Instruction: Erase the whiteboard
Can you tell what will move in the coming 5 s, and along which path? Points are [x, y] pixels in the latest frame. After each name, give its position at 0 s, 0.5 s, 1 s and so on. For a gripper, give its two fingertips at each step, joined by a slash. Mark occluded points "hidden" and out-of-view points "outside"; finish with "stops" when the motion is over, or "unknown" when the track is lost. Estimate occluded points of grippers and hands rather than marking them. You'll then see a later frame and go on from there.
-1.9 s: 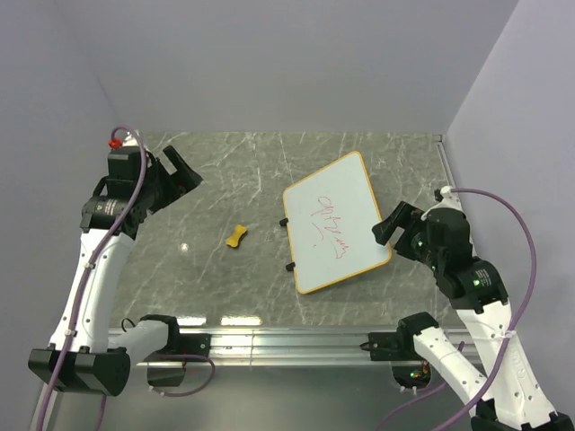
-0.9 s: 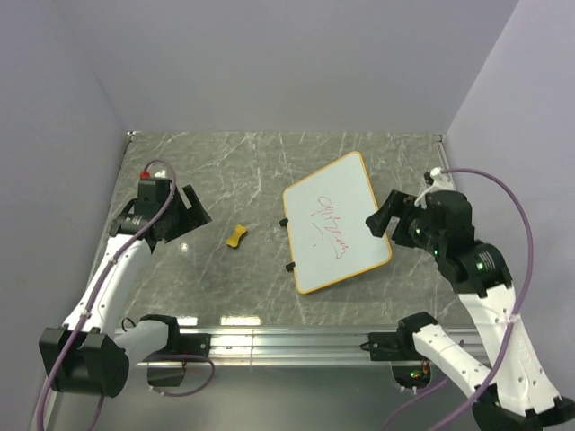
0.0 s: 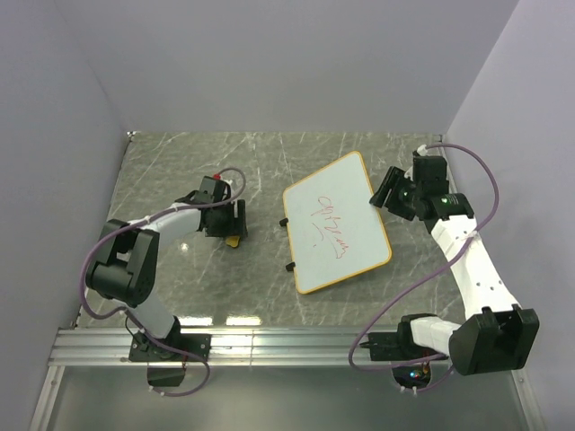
yellow bone-shaped eraser: [236, 236] [237, 238] [236, 240] [237, 240] [238, 240] [252, 223] [293, 216] [324, 225] [332, 226] [332, 220] [332, 215]
robot's left gripper: [225, 235]/[247, 234] [236, 233]/[246, 234] [233, 236]/[248, 237] [232, 237]/[247, 238] [237, 239]/[243, 240] [244, 231]/[251, 232] [290, 204]/[296, 205] [327, 231]/[332, 233] [316, 214]/[321, 215] [306, 211]/[311, 212] [331, 212]/[337, 214]
robot's right gripper: [372, 200]/[390, 208] [371, 202]/[386, 208] [369, 204]/[384, 210] [368, 207]/[384, 214] [362, 204]/[378, 210] [363, 199]/[366, 200] stops

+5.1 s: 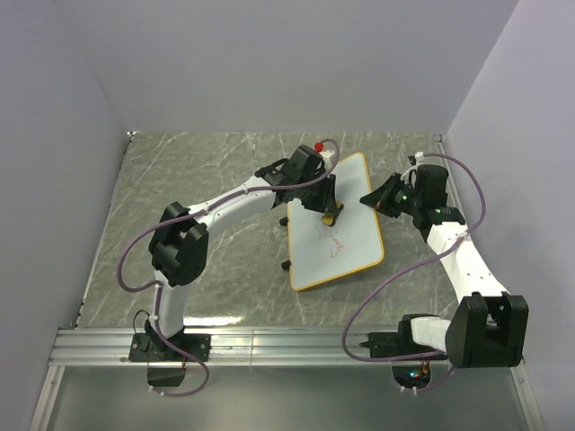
yellow bone-shaped eraser: [332, 214] [332, 206] [332, 198] [323, 191] [325, 193] [344, 196] [316, 232] [316, 248] [328, 243] [321, 238] [339, 255]
robot's left gripper: [331, 212]/[337, 213] [300, 206]/[306, 206] [317, 200]/[323, 200] [322, 189]/[328, 189] [297, 201]/[303, 200] [344, 195]/[350, 196] [303, 235]/[309, 236] [323, 243]/[329, 245] [319, 236]/[325, 237] [311, 232]/[317, 232] [344, 257]/[349, 260]

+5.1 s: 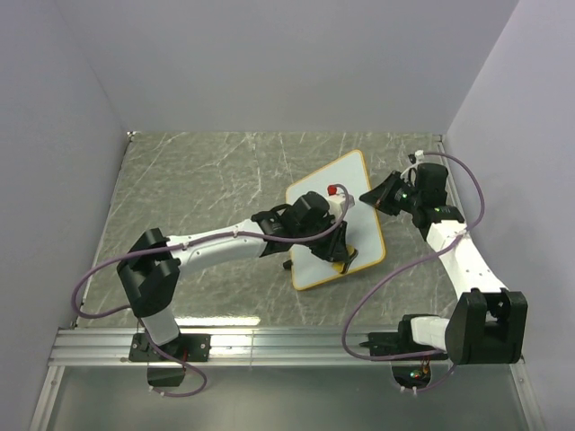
yellow bone-shaped eraser: [344, 260] [322, 246] [329, 250] [325, 241] [279, 198] [230, 229] [224, 239] stops
robot's left gripper: [343, 256]/[348, 258] [318, 242]/[323, 243] [329, 251]/[334, 253] [329, 246]/[334, 248] [269, 187]/[275, 187] [225, 229]/[232, 228] [215, 239]/[231, 236] [206, 219]/[235, 212] [166, 207]/[199, 197] [161, 209]/[194, 197] [154, 207]/[184, 192]
robot's right gripper: [361, 198]/[362, 198] [363, 199]/[363, 199] [361, 194]/[361, 195] [360, 190]/[360, 190] [359, 196]/[360, 197] [360, 207]/[361, 208] [356, 211]/[360, 214] [374, 188]/[398, 200] [401, 229]/[425, 247] [396, 224]/[422, 242] [397, 212]/[424, 228]

